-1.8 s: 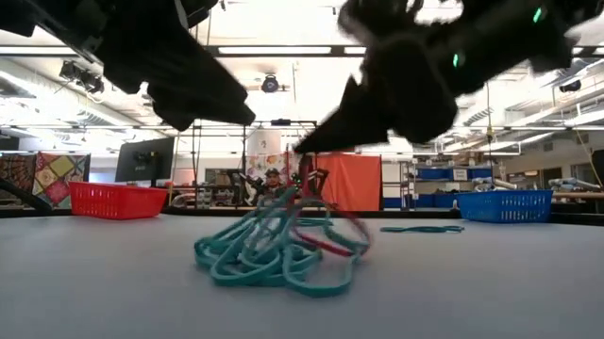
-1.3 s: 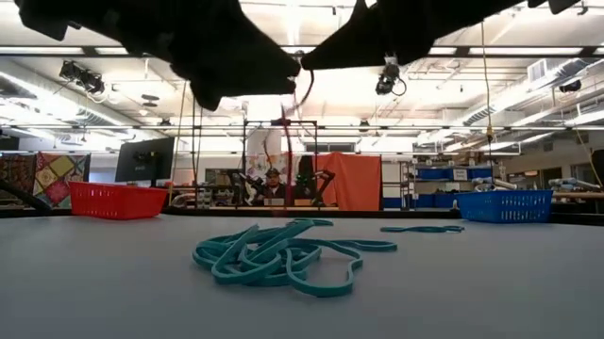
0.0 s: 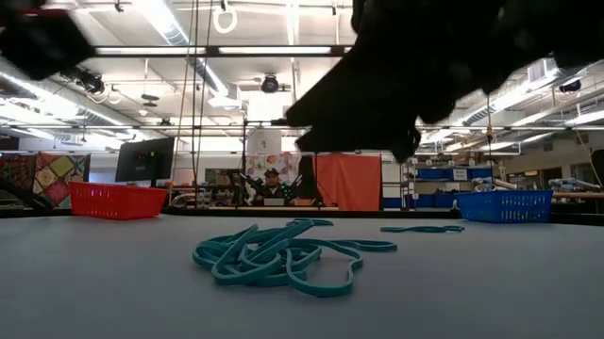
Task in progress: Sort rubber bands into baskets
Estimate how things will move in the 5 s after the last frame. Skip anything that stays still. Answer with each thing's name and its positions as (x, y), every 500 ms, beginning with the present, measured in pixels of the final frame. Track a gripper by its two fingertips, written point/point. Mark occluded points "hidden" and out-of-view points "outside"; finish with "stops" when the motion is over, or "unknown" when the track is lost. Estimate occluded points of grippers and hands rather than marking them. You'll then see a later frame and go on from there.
robot's left gripper: (16, 19)/(15, 18) outside outside outside outside outside outside outside outside outside outside
robot's right gripper: (292, 119)/(301, 145) (273, 186)/(284, 205) (264, 183)/(275, 202) (309, 173)/(317, 175) (324, 202)/(330, 199) (349, 220)/(352, 213) (345, 218)/(347, 212) (347, 218)/(349, 214) (331, 208)/(334, 206) (317, 198)/(322, 197) (321, 201)/(323, 197)

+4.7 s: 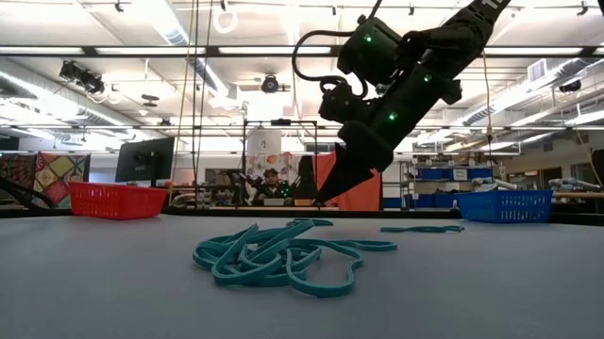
teal rubber band: (311, 222) (311, 222) (311, 222) (300, 167) (286, 97) (287, 101) (283, 97) (286, 97) (198, 130) hidden hidden
robot's left gripper: outside outside (96, 74)/(87, 65) (219, 102)/(219, 97) (264, 90)/(266, 82) (270, 90)/(271, 83) (282, 114)/(284, 108) (278, 106)/(278, 106) (200, 120)/(200, 120) (149, 158)/(150, 158) (143, 176)/(156, 176)
robot's right gripper: (318, 199)/(322, 197) (321, 206)/(322, 200) (315, 224)/(314, 220) (313, 187)/(313, 187) (287, 93)/(287, 93) (293, 90)/(293, 90) (289, 85)/(289, 85) (292, 88)/(293, 89) (344, 166)/(351, 168) (370, 190)/(375, 195) (395, 205)/(396, 207)

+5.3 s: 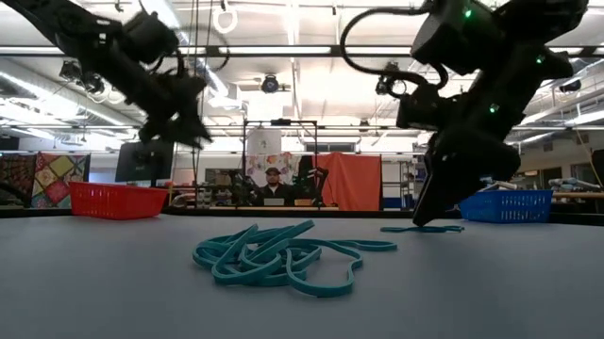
teal rubber band: (422, 229) (422, 227) (388, 208) (350, 185) (326, 169) (288, 170) (197, 173) (162, 178) (141, 172) (134, 175) hidden
robot's left gripper: (201, 149)/(211, 143) (250, 107)/(254, 96) (297, 118)/(299, 107) (328, 142)/(330, 132) (334, 152)/(336, 146) (284, 141)/(284, 141) (197, 141)/(197, 141) (165, 149)/(165, 149) (135, 133)/(136, 133) (135, 151)/(140, 152) (121, 149)/(135, 153)
robot's right gripper: (417, 224)/(416, 220) (429, 236)/(429, 232) (400, 214)/(400, 214) (339, 144)/(339, 144) (327, 125)/(327, 125) (344, 136)/(346, 136) (364, 169)/(371, 168) (366, 169)/(373, 170) (383, 179)/(389, 179) (392, 180)/(396, 185) (385, 163)/(389, 170)

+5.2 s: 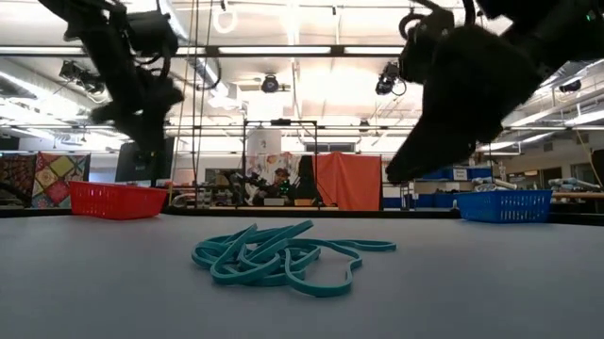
teal rubber band: (247, 248) (245, 247) (244, 245) (245, 235) (251, 216) (255, 208) (251, 203) (210, 186) (178, 182) (146, 178) (129, 178)
teal rubber band: (269, 247) (268, 245) (266, 243) (266, 228) (270, 195) (278, 183) (293, 204) (300, 238) stops
teal rubber band: (342, 245) (343, 245) (345, 245) (339, 236) (335, 231) (342, 243) stops
robot's left gripper: (149, 153)/(161, 152) (226, 115)/(224, 101) (216, 150)/(207, 133) (246, 173)/(235, 156) (269, 185)/(266, 173) (271, 190)/(270, 190) (257, 163)/(257, 163) (208, 142)/(208, 142) (159, 143)/(159, 143) (121, 156)/(121, 156) (106, 150)/(106, 150)
robot's right gripper: (390, 173)/(392, 182) (306, 221)/(310, 219) (272, 240)/(279, 236) (275, 209)/(275, 209) (282, 140)/(282, 140) (295, 123)/(295, 123) (320, 165)/(326, 166) (372, 229)/(383, 234) (395, 225)/(406, 231) (399, 230)/(407, 233) (387, 237)/(394, 236)

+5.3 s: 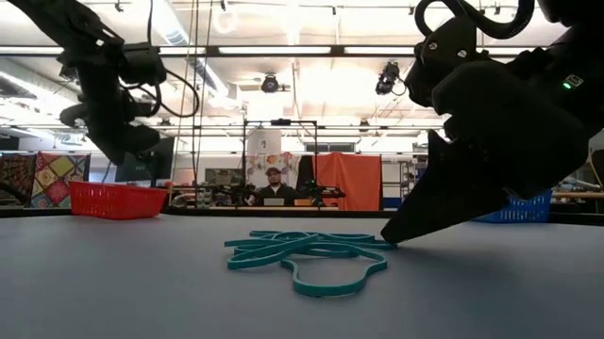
teal rubber band: (300, 238) (300, 238) (300, 238) (300, 238) (298, 236) (291, 213) (290, 190) (304, 171) (275, 178) (234, 178) (168, 162)
teal rubber band: (342, 243) (349, 245) (349, 245) (349, 245) (347, 241) (334, 217) (326, 195) (339, 192) (338, 218) (337, 238) (337, 238)
robot's left gripper: (117, 164)/(118, 164) (113, 167)/(124, 173) (117, 172)/(133, 177) (158, 169)/(172, 165) (230, 101)/(235, 88) (277, 128)/(280, 114) (296, 157)/(295, 146) (304, 146)/(304, 144) (302, 138)/(302, 138) (233, 133)/(233, 133) (161, 125)/(161, 125)
robot's right gripper: (388, 238)/(394, 237) (392, 229)/(400, 232) (377, 213)/(384, 216) (358, 225)/(361, 220) (331, 240)/(332, 235) (321, 216)/(321, 216) (318, 142)/(319, 142) (336, 122)/(337, 122) (333, 138)/(338, 135) (345, 210)/(354, 204) (339, 205)/(348, 200)

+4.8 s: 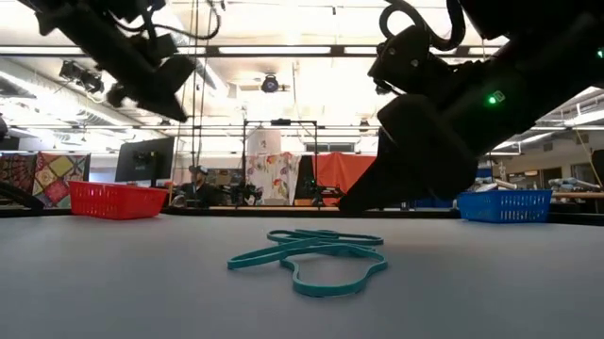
teal rubber band: (181, 162) (148, 161) (114, 173) hidden hidden hidden hidden hidden hidden hidden hidden
teal rubber band: (337, 238) (337, 238) (337, 238) (337, 238) (337, 238) (337, 238) (323, 226) (309, 200) (303, 176) (311, 165) (318, 165)
robot's left gripper: (189, 121)/(189, 121) (141, 129)/(141, 129) (117, 149)/(117, 149) (118, 163)/(122, 165) (171, 162)/(182, 162) (229, 129)/(233, 120) (238, 134)/(236, 122) (267, 145)/(266, 134) (315, 132)/(310, 124) (340, 129)/(336, 123) (341, 130)/(339, 126)
robot's right gripper: (343, 209)/(352, 204) (336, 205)/(345, 199) (337, 205)/(345, 199) (340, 207)/(348, 202) (354, 215)/(363, 212) (353, 244)/(358, 241) (343, 238)/(344, 238) (298, 159)/(298, 159) (314, 107)/(315, 107) (342, 92)/(342, 92) (363, 88)/(363, 88)

